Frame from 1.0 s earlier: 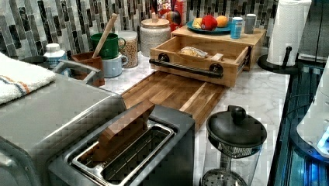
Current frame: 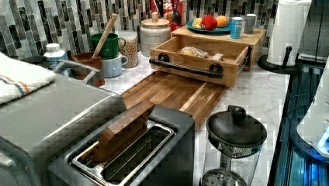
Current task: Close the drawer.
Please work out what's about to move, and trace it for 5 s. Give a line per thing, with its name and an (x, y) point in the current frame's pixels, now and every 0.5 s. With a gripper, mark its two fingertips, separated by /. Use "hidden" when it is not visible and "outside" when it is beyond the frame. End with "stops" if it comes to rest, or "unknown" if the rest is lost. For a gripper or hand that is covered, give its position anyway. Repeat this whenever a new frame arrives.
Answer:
wooden drawer with black handle: (199, 59) (199, 59) (199, 59) (199, 59) (199, 59) (199, 59) (201, 58) (205, 55) (208, 52) (211, 50) (214, 48)
black robot gripper: (161, 15)/(175, 12) (152, 28)/(174, 23) (158, 59)/(169, 55) (164, 65)/(172, 61) (170, 70)/(176, 67) (176, 75)/(179, 73) (181, 73)/(183, 71) (186, 69)/(187, 67) (190, 64)/(191, 62) (192, 61)/(193, 59) (194, 57)/(195, 55)

